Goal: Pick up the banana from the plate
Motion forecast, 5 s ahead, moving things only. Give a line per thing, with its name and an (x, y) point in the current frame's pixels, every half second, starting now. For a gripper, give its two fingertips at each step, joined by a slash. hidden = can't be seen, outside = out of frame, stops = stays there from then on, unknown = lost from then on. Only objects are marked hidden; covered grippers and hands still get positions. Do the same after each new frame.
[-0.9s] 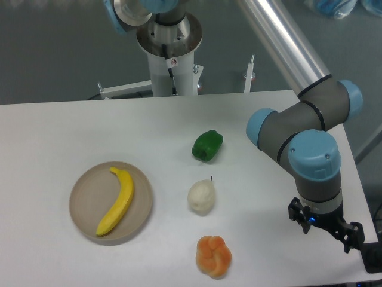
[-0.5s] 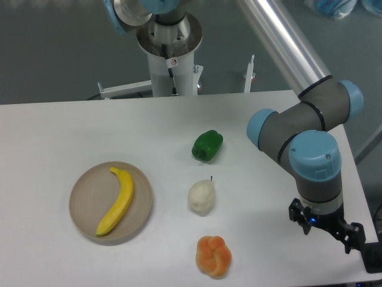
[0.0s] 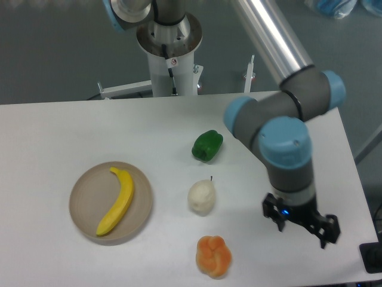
gripper: (327, 249)/(286, 232) (250, 200)/(212, 193) (176, 188)/(141, 179) (152, 200)/(120, 193) (135, 201)/(105, 192) (136, 203)/(107, 194) (131, 202)/(112, 197) (130, 203)/(114, 198) (128, 202)/(115, 198) (128, 202)/(116, 198) (131, 199)/(119, 196)

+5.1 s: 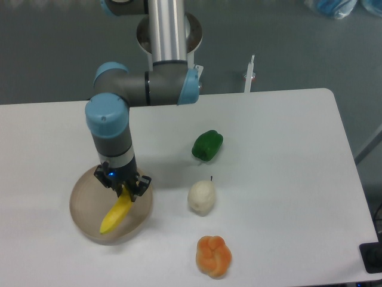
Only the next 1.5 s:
yellow banana: (124, 199) (168, 191) (206, 180) (244, 169)
gripper: (133, 199)/(122, 196) (184, 190)/(171, 187) (248, 170)/(235, 166) (272, 168)/(259, 164)

